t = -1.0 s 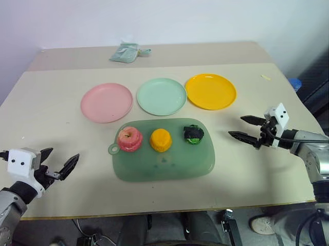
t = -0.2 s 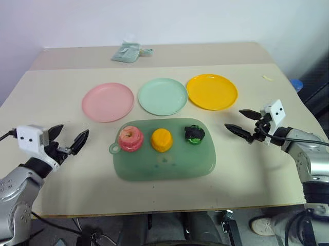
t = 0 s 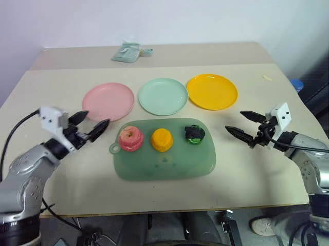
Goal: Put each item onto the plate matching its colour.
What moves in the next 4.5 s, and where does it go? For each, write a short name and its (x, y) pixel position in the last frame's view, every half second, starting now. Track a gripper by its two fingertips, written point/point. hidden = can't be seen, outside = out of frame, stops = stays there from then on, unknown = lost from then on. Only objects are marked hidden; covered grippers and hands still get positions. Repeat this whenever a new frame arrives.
pink apple: (130, 139) (130, 138) (103, 97) (102, 101) (103, 104) stops
yellow cake-shaped toy: (161, 140) (161, 140) (161, 140) (161, 139) (161, 139) (173, 125) (194, 108) (211, 95) stops
green and black toy vegetable: (194, 134) (194, 134) (194, 134) hidden hidden hidden hidden (191, 134) (168, 100) (169, 98)
left gripper: (89, 111)/(110, 119) (127, 126)/(140, 146) (98, 90)/(114, 98) (104, 110)/(120, 122) (113, 135)/(128, 152) (121, 143)/(135, 163) (127, 142)/(141, 163) (130, 141)/(143, 162) (107, 136)/(125, 153) (56, 137)/(82, 145)
right gripper: (240, 112)/(225, 127) (222, 126)/(211, 146) (218, 124)/(207, 143) (196, 124)/(185, 143) (170, 128)/(160, 145) (171, 125)/(161, 141) (182, 125)/(174, 142) (187, 126)/(181, 138) (164, 91)/(157, 102) (208, 101)/(196, 114)

